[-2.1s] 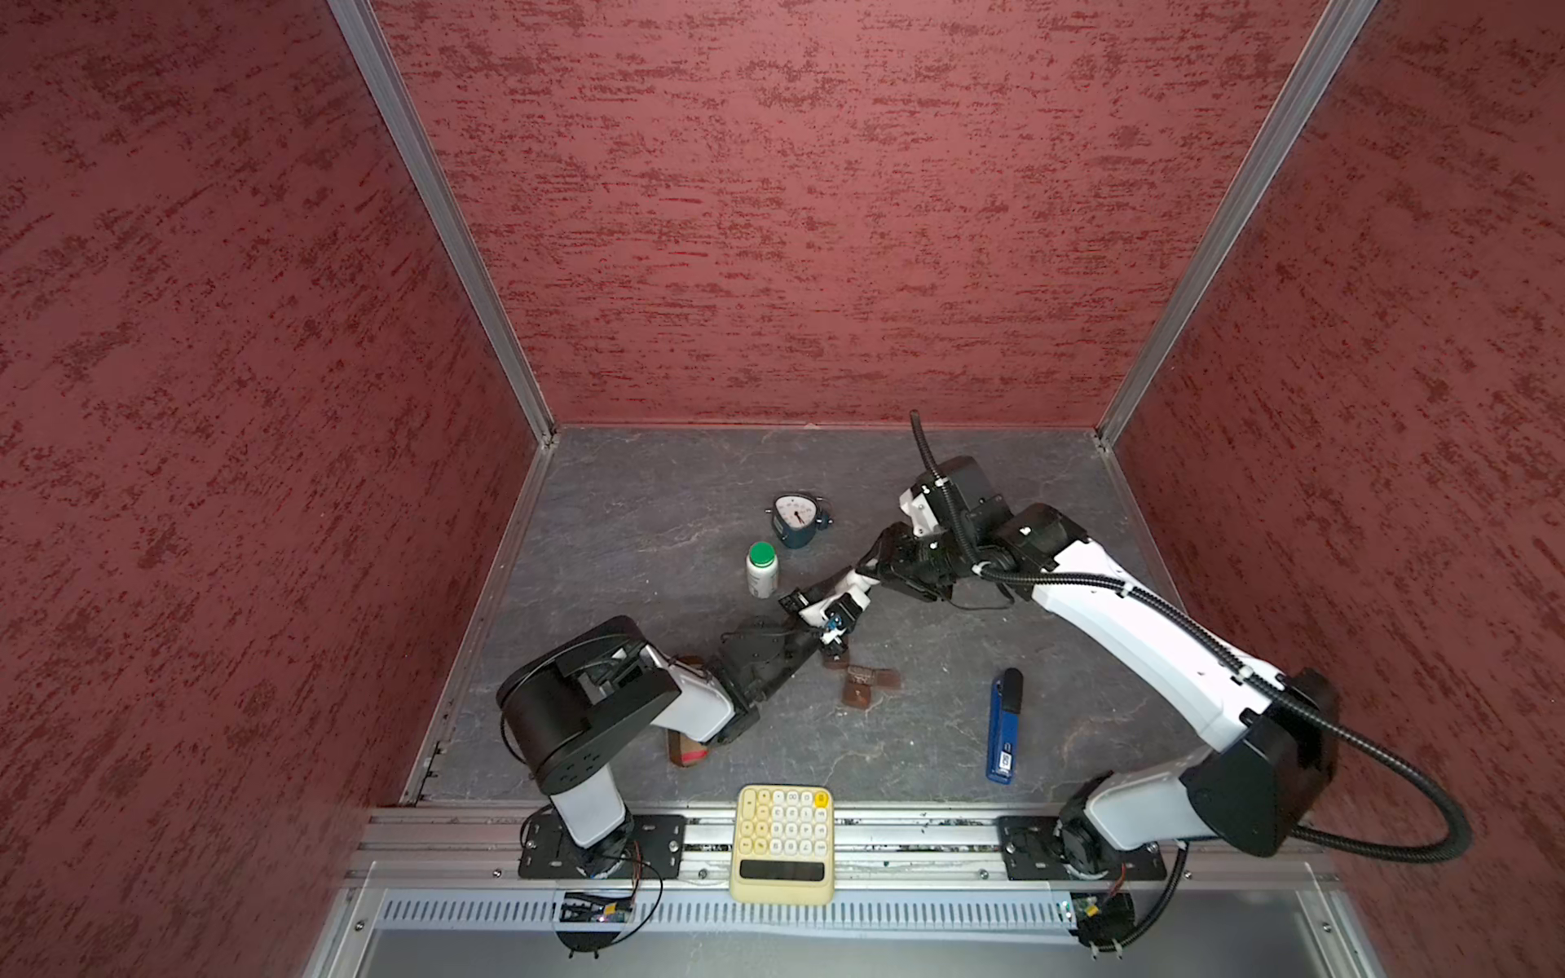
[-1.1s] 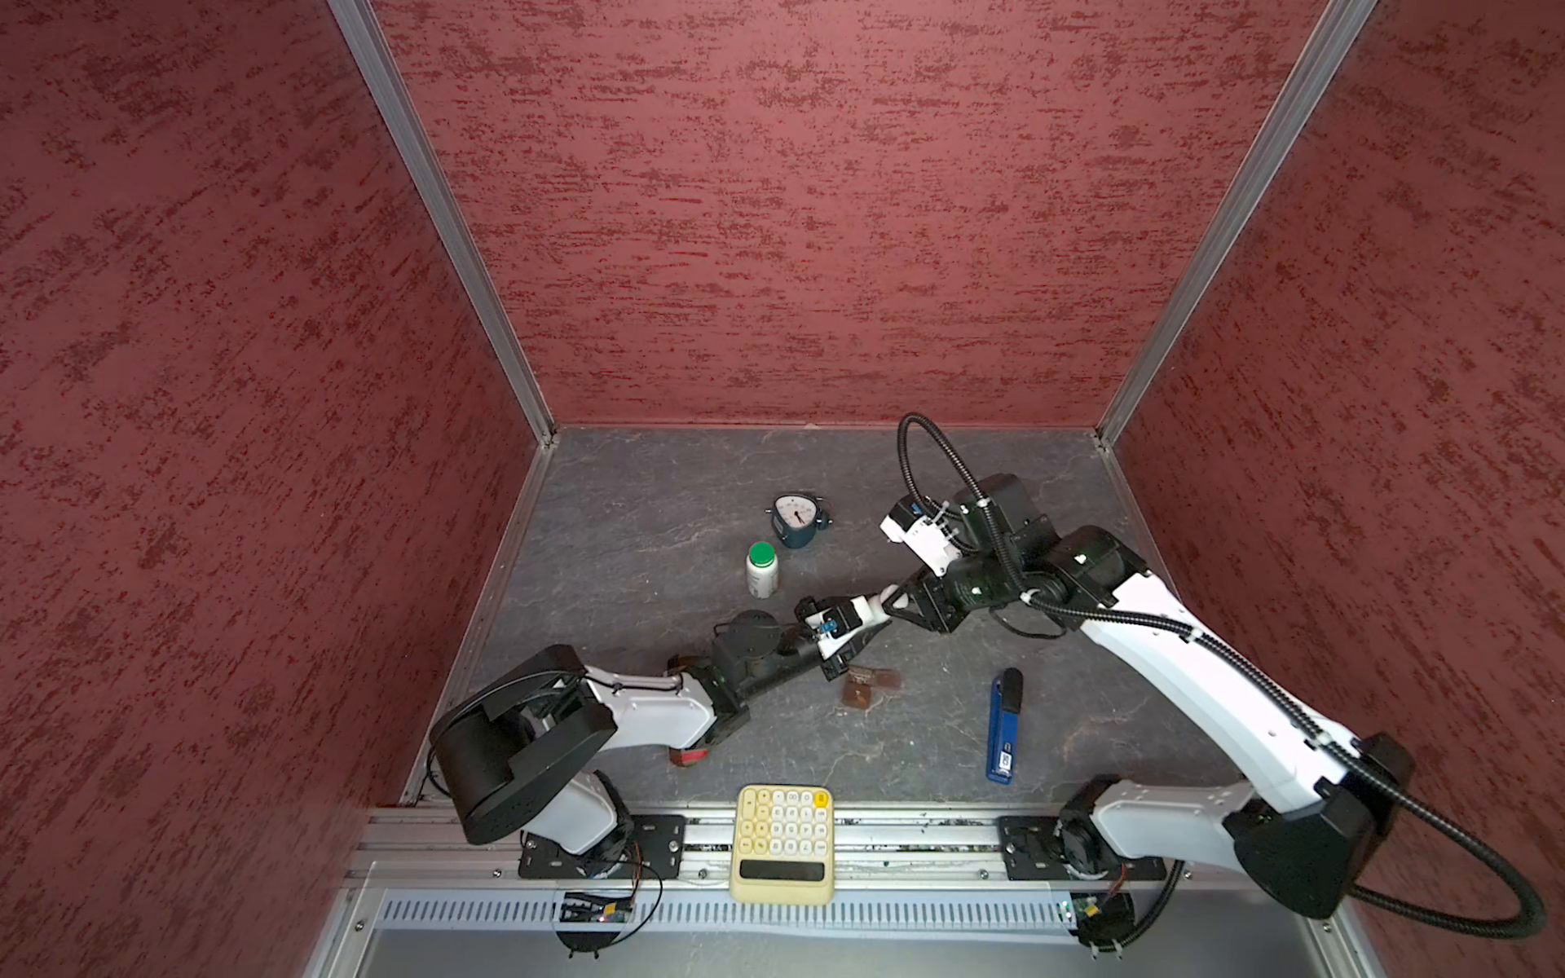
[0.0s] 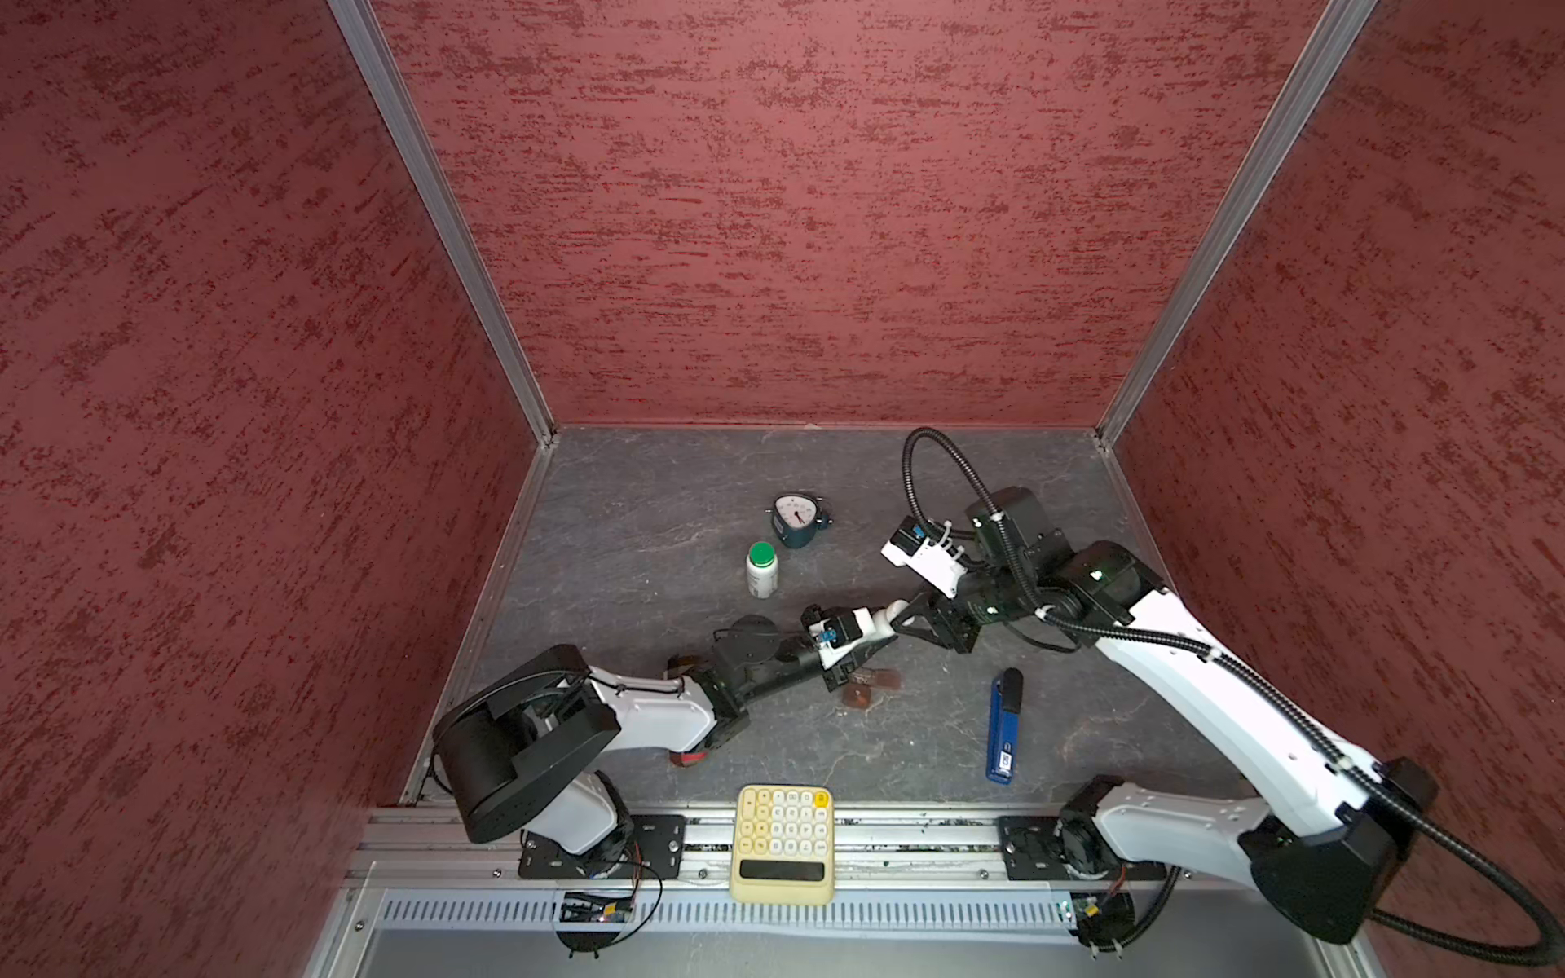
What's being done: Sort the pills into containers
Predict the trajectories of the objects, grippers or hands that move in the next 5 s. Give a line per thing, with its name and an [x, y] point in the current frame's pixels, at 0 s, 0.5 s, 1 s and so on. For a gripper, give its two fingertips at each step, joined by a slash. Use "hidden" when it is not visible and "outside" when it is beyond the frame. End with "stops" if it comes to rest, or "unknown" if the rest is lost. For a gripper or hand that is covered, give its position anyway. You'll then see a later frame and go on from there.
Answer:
white pill bottle: [883, 619] [883, 619] [885, 619] [885, 615] [880, 611] [873, 609] [866, 606] [852, 610] [836, 640] [820, 684] [845, 680]
white bottle cap: [897, 609] [897, 609] [899, 609] [902, 603] [908, 638] [914, 683] [919, 719] stops
robot's left gripper: [883, 610]/[894, 634] [885, 610]/[895, 633] [886, 611]/[896, 635] [886, 606]/[895, 630] [884, 605]/[894, 628] [870, 595]/[881, 617] [866, 598]/[877, 619] [852, 598]/[864, 619] [829, 635]/[842, 656] [806, 687]/[820, 706] [830, 688]/[842, 708]
robot's right gripper: [892, 628]/[901, 612] [894, 628]/[902, 612] [898, 628]/[906, 612] [897, 622]/[905, 605] [896, 621]/[904, 603] [891, 621]/[901, 599] [891, 611]/[904, 591] [917, 575]/[940, 560] [916, 582]/[934, 586] [911, 646]/[920, 653] [906, 654]/[914, 661]

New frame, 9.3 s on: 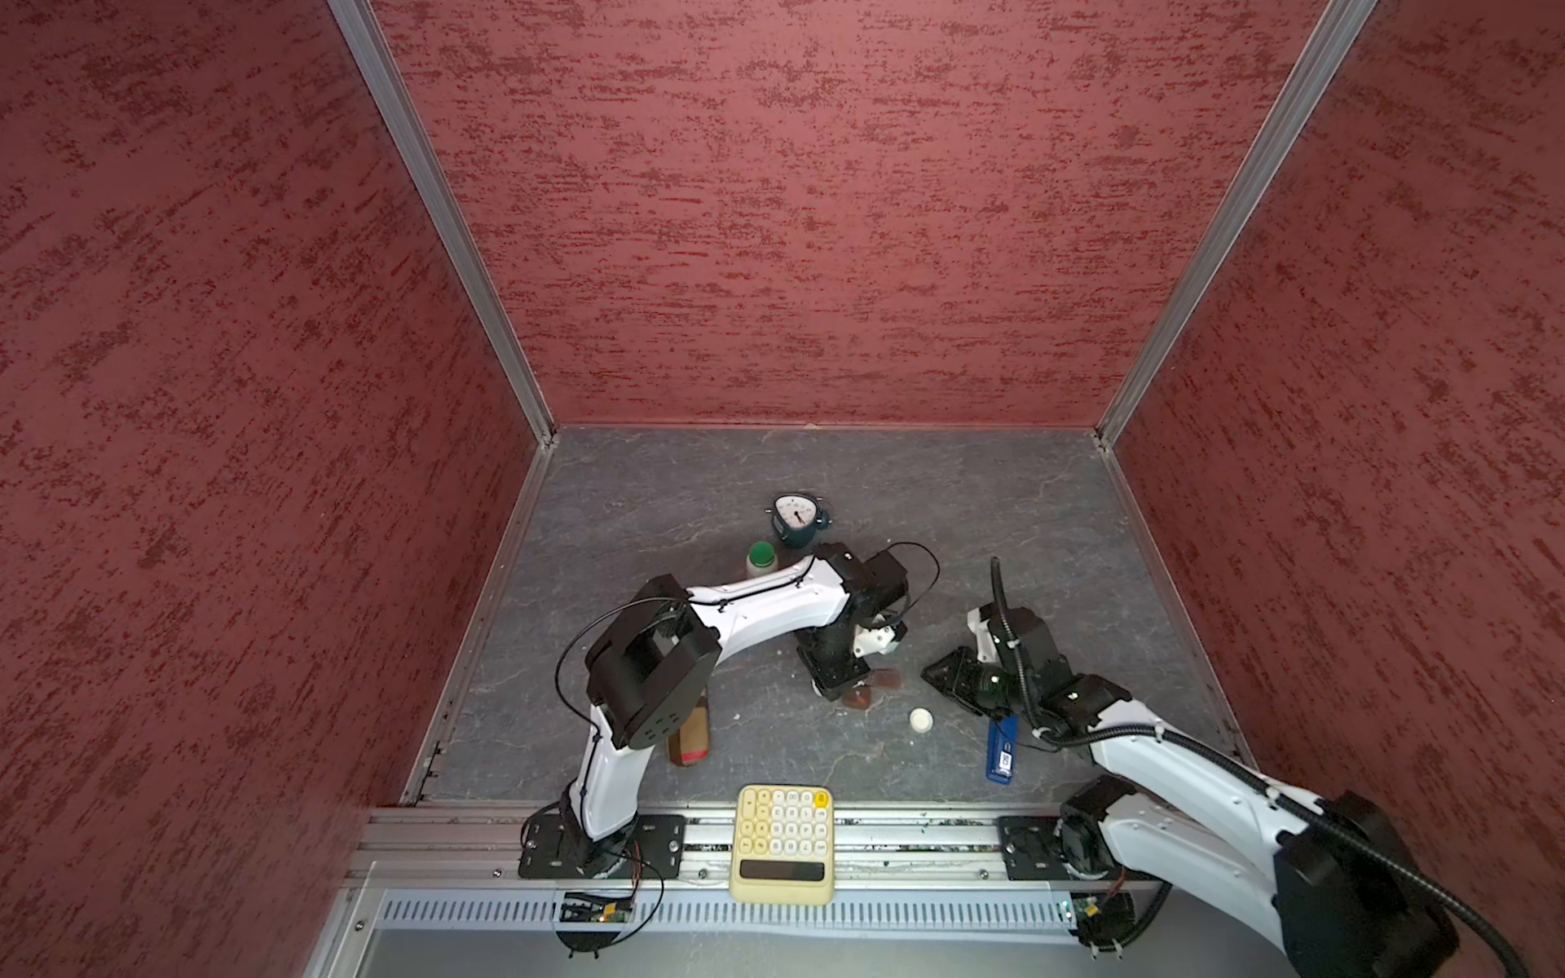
white pill bottle: [834, 682] hidden hidden hidden hidden [844, 651] stops
robot's right gripper: [923, 674]/[932, 680] [923, 673]/[933, 680] [923, 675]/[934, 682] [924, 673]/[935, 681] [932, 665]/[944, 673] [936, 650]/[948, 659] [945, 666]/[964, 676] [934, 708]/[939, 710] stops

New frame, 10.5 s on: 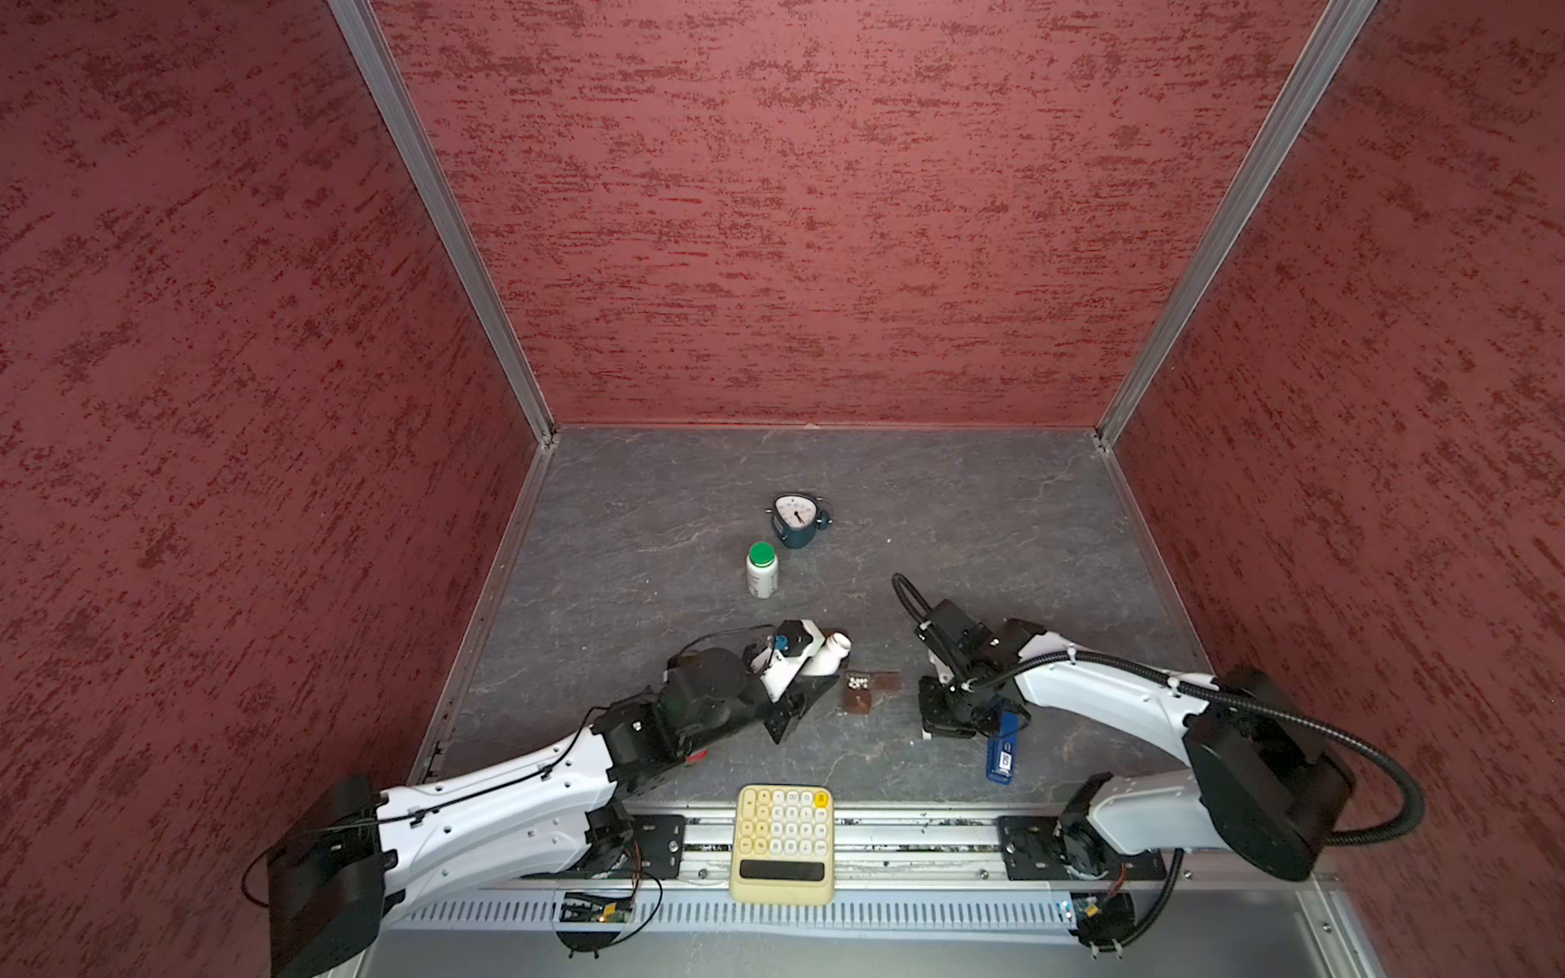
white bottle cap: [929, 726] [932, 726] [926, 717] [916, 714] [910, 714] [910, 714] [910, 714] [909, 713] [905, 707] stops
robot's right gripper: [929, 733]/[932, 733] [939, 732]/[945, 733] [915, 699]/[941, 701] [919, 712]/[936, 713] [919, 713]/[930, 714] [924, 715]/[932, 716] [921, 712]/[929, 713] [921, 712]/[928, 713] [926, 716]/[932, 716] [921, 708]/[931, 709] [909, 703]/[917, 704]

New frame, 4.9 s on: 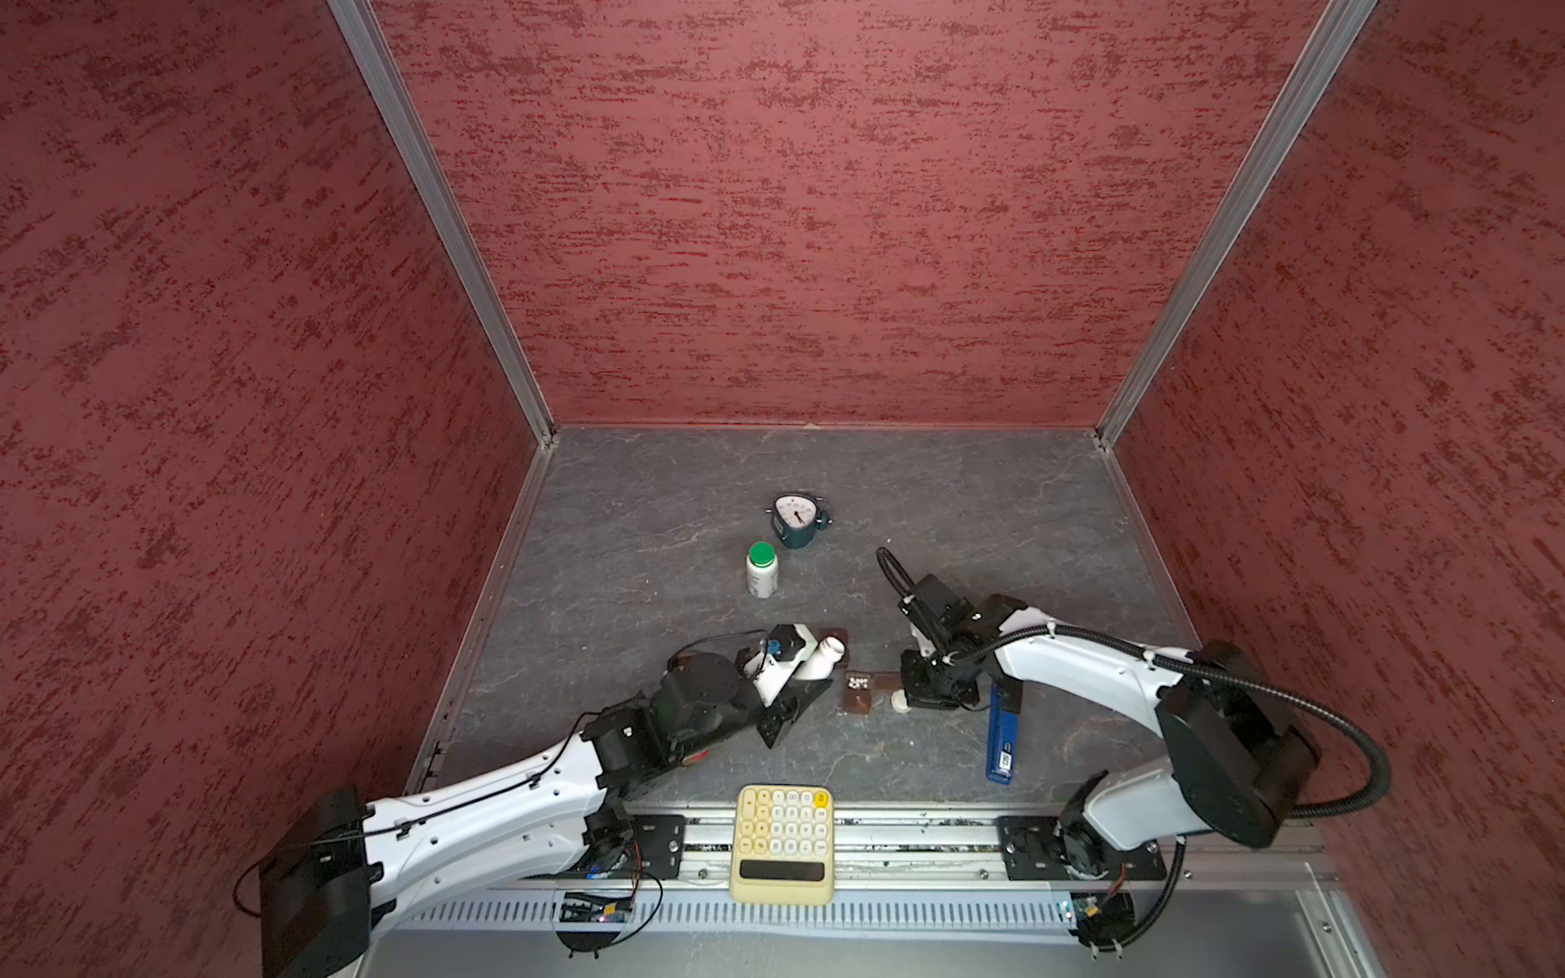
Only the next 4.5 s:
white bottle cap: [902, 702] [907, 700] [912, 699] [917, 695] [922, 693] [925, 693] [921, 682] [908, 660] [895, 634] [882, 607]
robot's right gripper: [908, 702]/[917, 703] [914, 702]/[919, 703] [919, 701]/[925, 702] [921, 698]/[929, 699] [931, 696]/[936, 697] [936, 698]/[940, 699] [933, 693]/[933, 693] [909, 659]/[909, 659] [893, 611]/[893, 611] [891, 601]/[896, 602]

